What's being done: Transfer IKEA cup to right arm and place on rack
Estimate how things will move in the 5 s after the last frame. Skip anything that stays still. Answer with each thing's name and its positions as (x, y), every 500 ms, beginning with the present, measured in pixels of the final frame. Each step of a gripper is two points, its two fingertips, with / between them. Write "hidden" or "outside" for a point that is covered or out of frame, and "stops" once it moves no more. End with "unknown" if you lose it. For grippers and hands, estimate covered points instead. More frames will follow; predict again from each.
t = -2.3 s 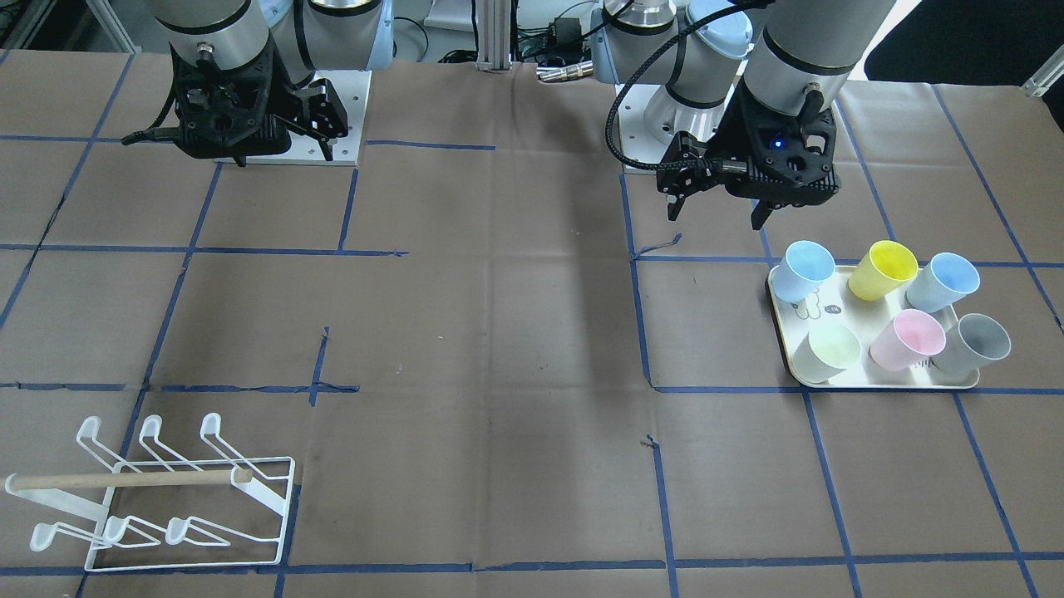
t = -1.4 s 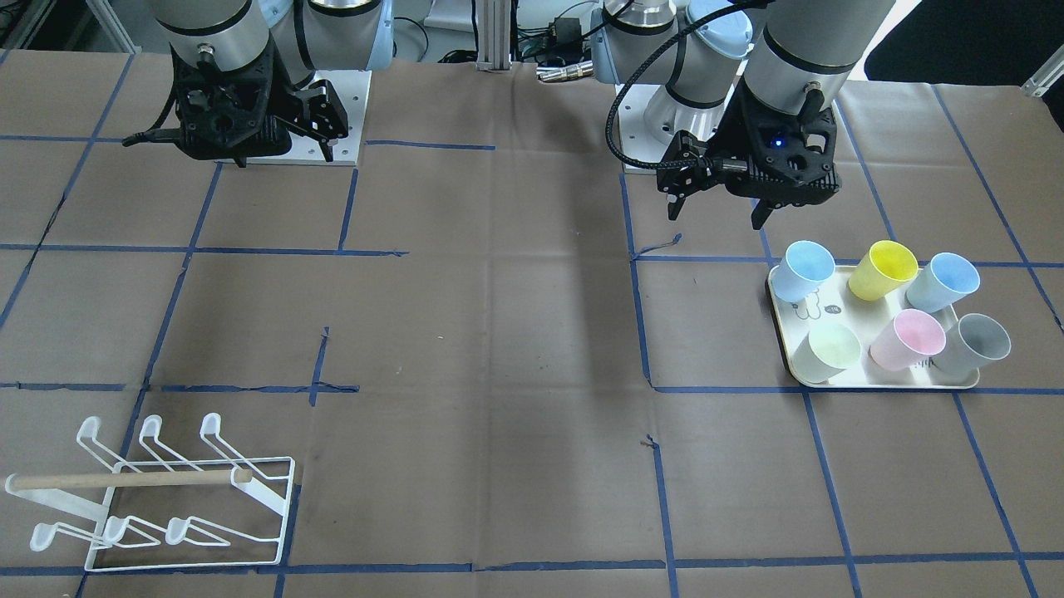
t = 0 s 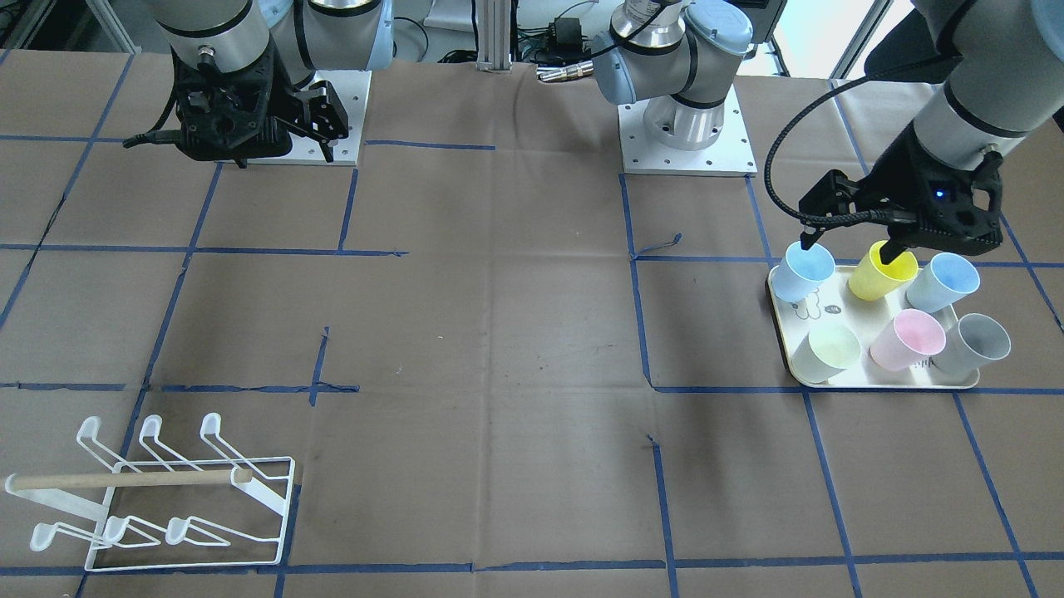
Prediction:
pale whitish-green cup: (826, 352) (826, 352) (826, 352) (826, 352) (826, 352) (826, 352) (826, 352) (852, 348) (886, 343) (920, 338) (848, 391)
robot's left gripper: (877, 259)/(805, 246) (914, 289)/(845, 280) (882, 325)/(819, 320) (845, 336)/(788, 333) (831, 341)/(776, 339) (832, 345)/(781, 343) (811, 349)/(805, 348) (849, 338)/(847, 338) (900, 301)/(898, 301) (900, 312)/(898, 312) (831, 387)/(829, 386)
robot's right gripper: (326, 157)/(249, 163) (327, 158)/(249, 164) (329, 159)/(252, 165) (329, 159)/(253, 165) (329, 160)/(253, 165) (329, 160)/(252, 166) (329, 160)/(252, 165) (329, 160)/(253, 165) (339, 165)/(263, 173) (353, 195)/(275, 205) (384, 245)/(311, 257)

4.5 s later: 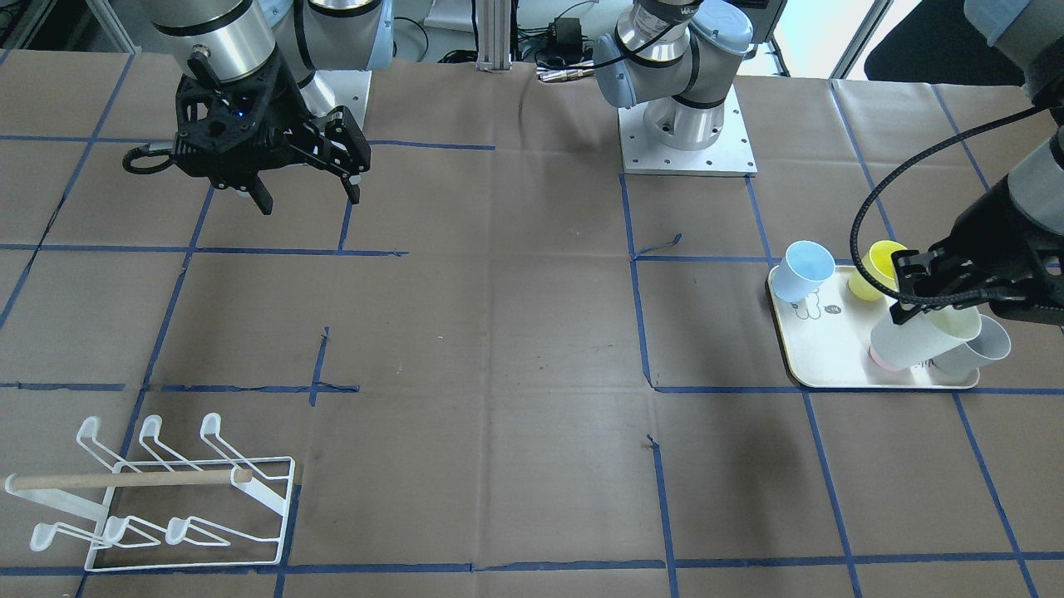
pale whitish-green cup: (923, 337) (842, 396) (758, 426) (668, 391) (578, 356) (548, 343) (538, 338) stops
robot's left gripper: (895, 317)/(893, 317) (826, 391)/(824, 391) (711, 408)/(709, 407) (577, 357)/(575, 355) (536, 317)/(535, 315) (527, 312)/(526, 310) (522, 310)/(520, 308) stops
robot's right gripper: (353, 198)/(275, 208) (389, 248)/(317, 261) (437, 252)/(382, 273) (451, 242)/(427, 265) (438, 255)/(439, 266) (437, 278)/(438, 283) (459, 302)/(456, 303) (492, 315)/(484, 314) (516, 327)/(506, 324) (528, 334)/(517, 329) (534, 339)/(522, 333)

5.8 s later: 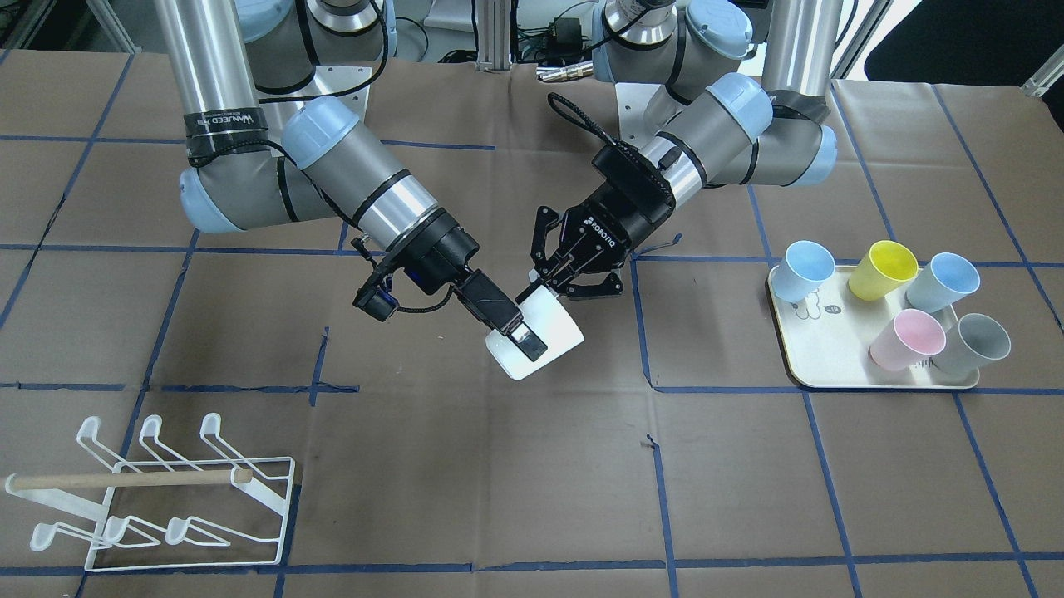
pale whitish-green cup: (535, 337) (536, 336) (536, 334) (537, 332) (528, 339) (518, 346) (491, 365) (409, 408) (278, 468) (165, 521) (120, 539)
robot's left gripper: (519, 308)/(518, 306) (519, 307)/(517, 305) (525, 312)/(517, 304) (561, 326)/(510, 275) (636, 322)/(570, 272) (692, 313)/(624, 270) (758, 300)/(682, 263) (789, 267)/(707, 245) (779, 230)/(697, 224) (761, 225)/(686, 223) (766, 227)/(692, 223)
robot's right gripper: (537, 350)/(525, 343) (539, 354)/(530, 348) (541, 353)/(531, 347) (541, 351)/(532, 346) (536, 359)/(525, 355) (519, 370)/(505, 371) (476, 397)/(460, 401) (382, 446)/(346, 459) (281, 489)/(220, 503) (197, 536)/(124, 549) (152, 553)/(76, 563)

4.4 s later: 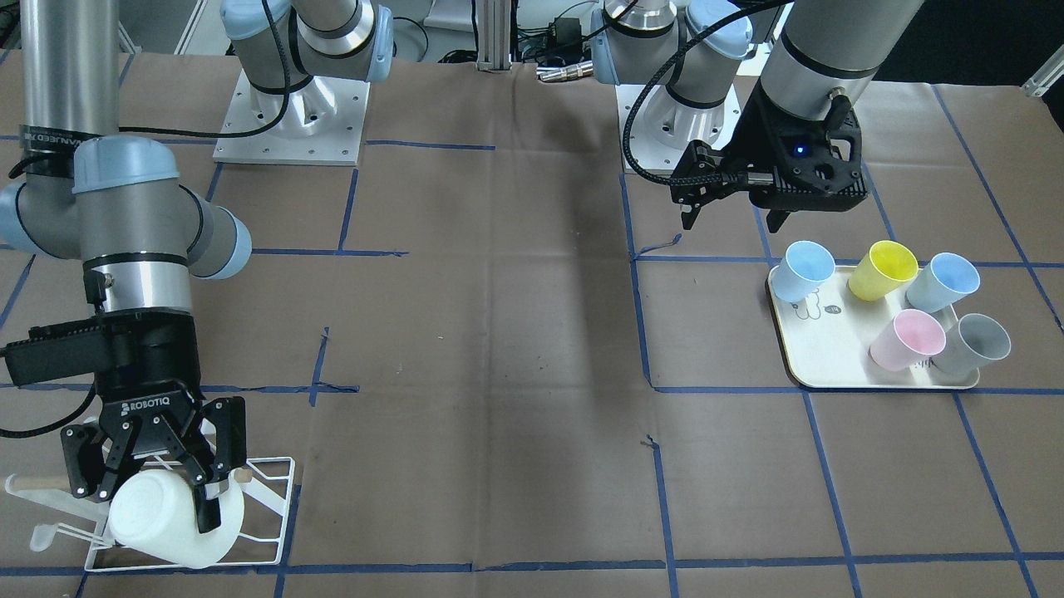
pale whitish-green cup: (175, 517) (126, 537) (129, 535) (142, 530) (166, 531) (190, 531) (195, 536) stops
light blue cup: (803, 271) (803, 271) (803, 271) (803, 271) (803, 271) (803, 271) (803, 271) (803, 271) (803, 271) (813, 268) (863, 257)
robot's left gripper: (764, 227)/(687, 224) (762, 226)/(687, 222) (804, 230)/(736, 225) (843, 235)/(781, 234) (830, 231)/(772, 229) (817, 240)/(760, 239) (812, 258)/(758, 256) (798, 266)/(748, 264) (802, 272)/(761, 271) (794, 273)/(790, 273) (833, 259)/(831, 259)
robot's right gripper: (205, 528)/(132, 542) (157, 551)/(82, 562) (154, 552)/(80, 562) (173, 541)/(103, 551) (184, 541)/(116, 550) (201, 533)/(115, 545) (202, 532)/(111, 545) (180, 519)/(76, 536) (249, 458)/(142, 485) (371, 405)/(289, 446) (448, 366)/(398, 406)

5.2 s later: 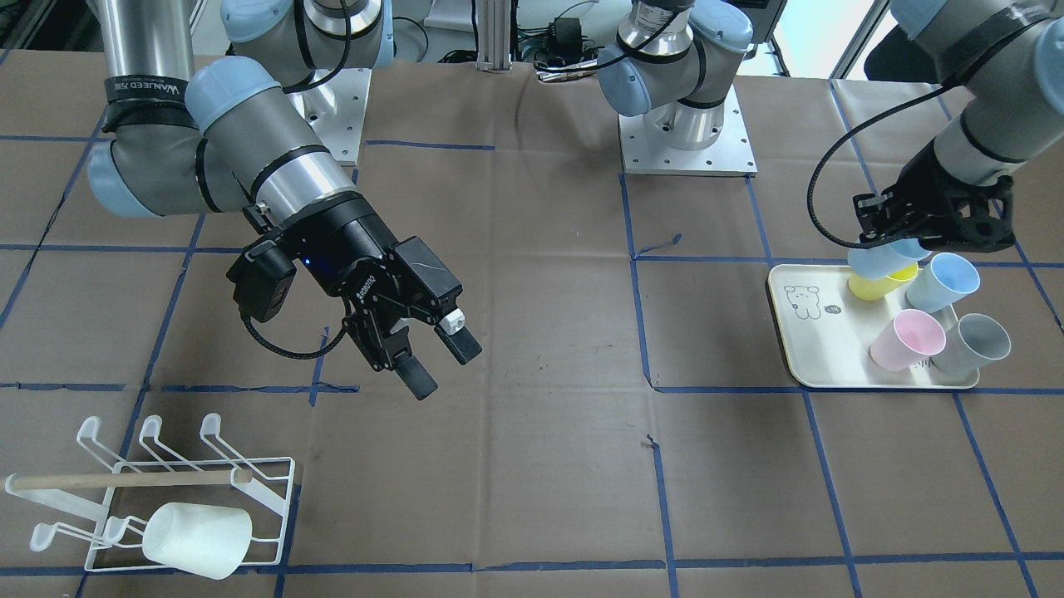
light blue cup: (888, 251) (941, 279) (947, 340) (902, 406) (834, 449) (738, 443) (633, 420) (548, 401) stops
robot's left gripper: (868, 242)/(866, 242) (924, 248)/(922, 248) (921, 328)/(918, 328) (884, 396)/(882, 395) (795, 431)/(793, 430) (654, 418)/(652, 416) (554, 386)/(552, 384) (531, 369)/(529, 367) stops
robot's right gripper: (468, 356)/(429, 389) (474, 355)/(450, 373) (468, 352)/(453, 363) (444, 358)/(437, 370) (437, 358)/(441, 367) (435, 358)/(441, 364) (442, 353)/(447, 360) (427, 355)/(433, 366) (449, 365)/(451, 370) (478, 373)/(474, 370) (501, 379)/(492, 373)

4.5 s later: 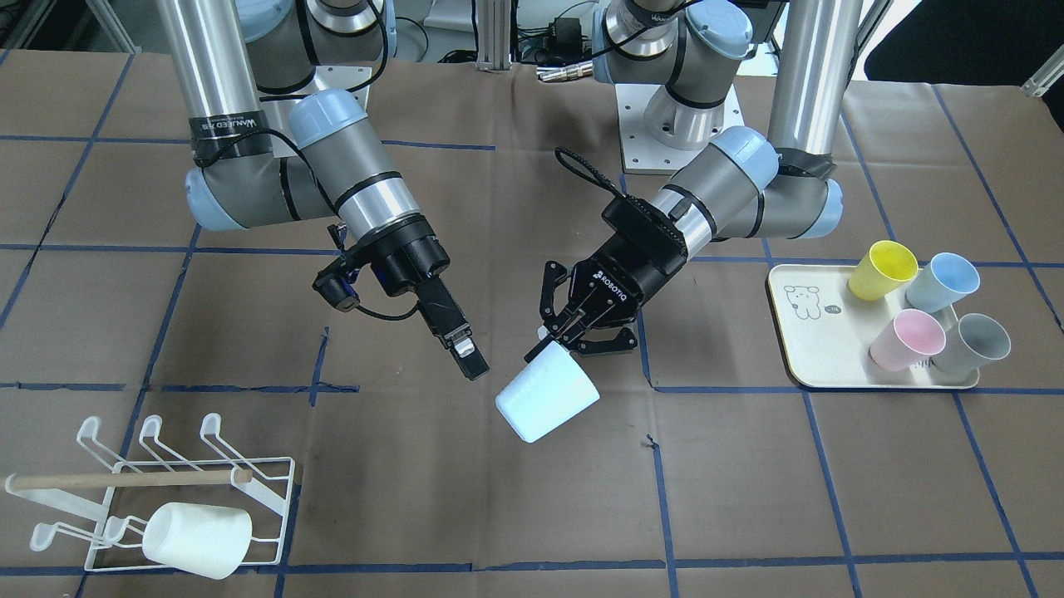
light blue cup: (547, 394) (547, 394) (547, 394) (547, 394) (547, 394) (547, 394) (545, 394) (541, 394) (536, 395) (496, 410) (447, 430)
robot's left gripper: (529, 366)/(527, 364) (529, 364)/(527, 362) (529, 363)/(527, 362) (528, 365)/(527, 363) (528, 364)/(526, 362) (529, 363)/(527, 361) (529, 362)/(527, 360) (539, 367)/(522, 350) (575, 377)/(515, 319) (649, 370)/(582, 317) (721, 379)/(648, 334)
robot's right gripper: (481, 373)/(476, 370) (501, 380)/(493, 373) (511, 389)/(501, 385) (533, 398)/(520, 393) (548, 406)/(532, 400) (552, 410)/(536, 403) (554, 413)/(541, 408) (554, 412)/(542, 407) (553, 413)/(541, 408) (509, 435)/(500, 429) (422, 460)/(403, 464)

